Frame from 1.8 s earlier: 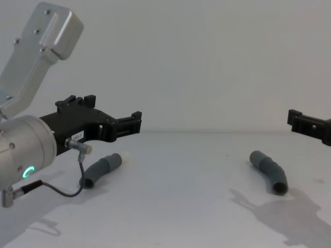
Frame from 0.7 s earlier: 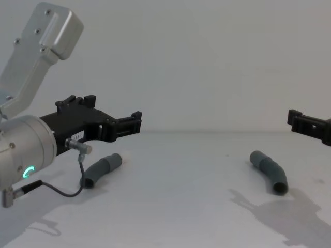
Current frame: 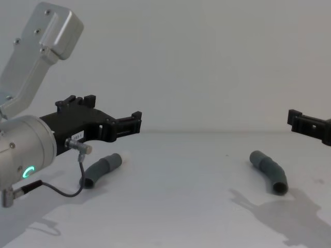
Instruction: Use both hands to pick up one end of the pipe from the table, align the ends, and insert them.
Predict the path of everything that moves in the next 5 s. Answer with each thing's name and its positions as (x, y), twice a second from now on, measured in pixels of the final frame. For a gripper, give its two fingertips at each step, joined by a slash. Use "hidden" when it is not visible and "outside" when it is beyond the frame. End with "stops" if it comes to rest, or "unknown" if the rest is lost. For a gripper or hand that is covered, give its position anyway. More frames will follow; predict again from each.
left gripper: (138, 121)/(91, 102) (138, 121)/(91, 102) (130, 125)/(84, 109) (118, 127)/(74, 115) (104, 130)/(66, 122) (104, 138)/(69, 131) (106, 146)/(73, 138) (113, 153)/(80, 144) (118, 160)/(86, 150) (121, 165)/(90, 155) (123, 167)/(93, 156)

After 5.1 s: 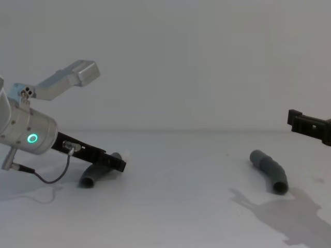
left gripper: (123, 167)/(93, 157) (124, 168)/(94, 158) (124, 169)/(95, 159) (121, 168)/(100, 161) (116, 167)/(103, 162) stops
right gripper: (291, 118)/(330, 105) (291, 118)/(330, 105) (291, 118)/(330, 105) (291, 118)/(330, 105) (291, 118)/(330, 105) (290, 118)/(330, 105) (286, 121)/(330, 110) (275, 132)/(322, 123) (262, 141)/(306, 132) (259, 149)/(300, 139) (257, 156)/(294, 146)

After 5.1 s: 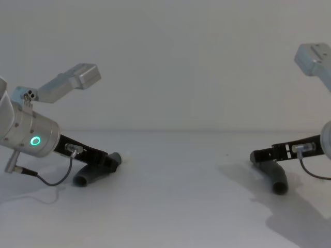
gray hose with white connector: (100, 167) (100, 167) (100, 167) (100, 167) (100, 167) (100, 167) (100, 167) (102, 166) (105, 162) (108, 159) (114, 149)
gray hose with socket end: (270, 171) (270, 171) (270, 171) (270, 171) (270, 171) (274, 170) (278, 168) (278, 165) (277, 158) (276, 151) (275, 147)
left gripper: (115, 167)/(104, 162) (115, 167)/(104, 162) (115, 167)/(104, 162) (115, 167)/(104, 162) (115, 167)/(104, 162) (115, 167)/(104, 162) (115, 167)/(104, 162) (116, 166)/(106, 161) (121, 163)/(110, 157) (125, 160)/(115, 153) (130, 151)/(121, 144)
right gripper: (255, 157)/(293, 147) (254, 161)/(290, 152) (254, 165)/(289, 155) (254, 167)/(289, 157) (255, 168)/(285, 158) (262, 167)/(279, 160) (267, 165)/(277, 160) (266, 163)/(276, 157) (265, 156)/(275, 151) (264, 149)/(273, 144) (262, 146)/(271, 139)

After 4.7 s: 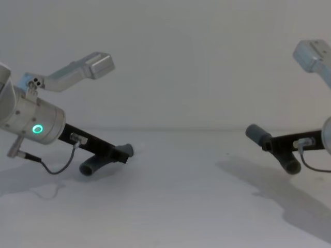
gray hose with white connector: (110, 157) (118, 144) (125, 130) (133, 117) (138, 118) (143, 118) (147, 117) (150, 117) (152, 118) (154, 119) (155, 120)
gray hose with socket end: (275, 148) (274, 146) (274, 145) (273, 144) (269, 141) (265, 137) (259, 139) (254, 140) (249, 138) (247, 136) (246, 134)
left gripper: (126, 159)/(116, 152) (133, 147)/(125, 138) (140, 135)/(133, 124) (147, 123)/(142, 111) (152, 124)/(147, 111) (157, 126)/(153, 112) (160, 125)/(157, 111) (163, 125)/(160, 111) (165, 126)/(162, 112) (167, 127)/(163, 113) (168, 128)/(164, 114)
right gripper: (263, 146)/(273, 141) (262, 146)/(270, 138) (260, 146)/(267, 135) (259, 146)/(264, 132) (255, 143)/(260, 129) (251, 141)/(255, 125) (246, 143)/(250, 127) (241, 144)/(246, 128) (237, 142)/(241, 126) (234, 140)/(239, 124) (233, 138)/(238, 122)

